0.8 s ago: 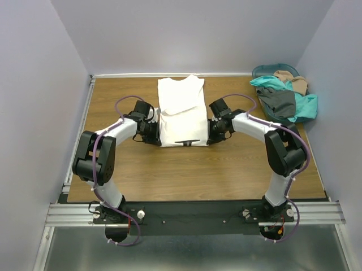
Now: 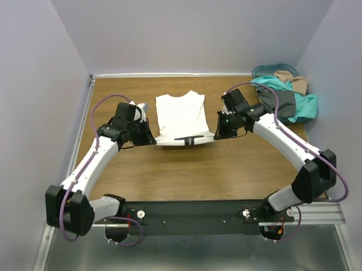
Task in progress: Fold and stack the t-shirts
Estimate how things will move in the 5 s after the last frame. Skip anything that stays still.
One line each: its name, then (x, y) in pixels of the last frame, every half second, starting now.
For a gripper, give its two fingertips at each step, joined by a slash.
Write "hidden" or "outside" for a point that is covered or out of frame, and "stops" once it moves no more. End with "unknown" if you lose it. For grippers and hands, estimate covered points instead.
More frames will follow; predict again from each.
white t-shirt with black print: (183, 120) (185, 129) (188, 129) (190, 127) (189, 125) (187, 126) (185, 126) stops
robot's left gripper: (155, 143)/(155, 143) (155, 142)/(155, 142) (160, 131)/(160, 131) (162, 121)/(162, 121) (158, 119)/(158, 119) (154, 119)/(156, 118) (144, 117)/(155, 112) (151, 130)/(161, 125) (157, 137)/(166, 133) (159, 137)/(167, 133) (161, 135)/(168, 131)
robot's right gripper: (217, 138)/(217, 138) (221, 133)/(221, 133) (222, 115)/(222, 115) (218, 102)/(218, 102) (211, 100)/(211, 100) (205, 102)/(213, 102) (206, 100)/(220, 100) (196, 109)/(208, 109) (191, 127)/(201, 126) (191, 132)/(201, 131) (190, 133)/(201, 131)

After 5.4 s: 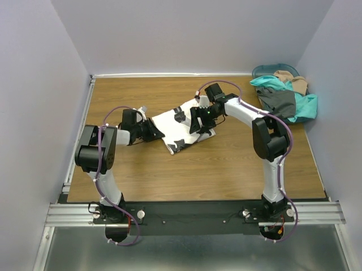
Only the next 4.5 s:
white t-shirt with black print: (183, 125) (180, 121) (161, 113) (130, 103) (120, 99) (114, 98) (111, 99) stops
robot's left gripper: (164, 136)/(165, 135) (158, 123)/(158, 123) (139, 107)/(139, 107) (109, 100)/(109, 100) (95, 94)/(95, 94) (93, 92)/(93, 92) (85, 92)/(91, 87) (88, 84)/(98, 76) (136, 94)/(149, 91) (128, 91)/(142, 90)
robot's right gripper: (190, 133)/(201, 131) (191, 128)/(202, 126) (196, 119)/(209, 116) (197, 110)/(211, 108) (198, 111)/(212, 108) (200, 110)/(214, 108) (200, 110)/(215, 107) (201, 109)/(216, 107) (206, 111)/(222, 110) (212, 115)/(228, 116)

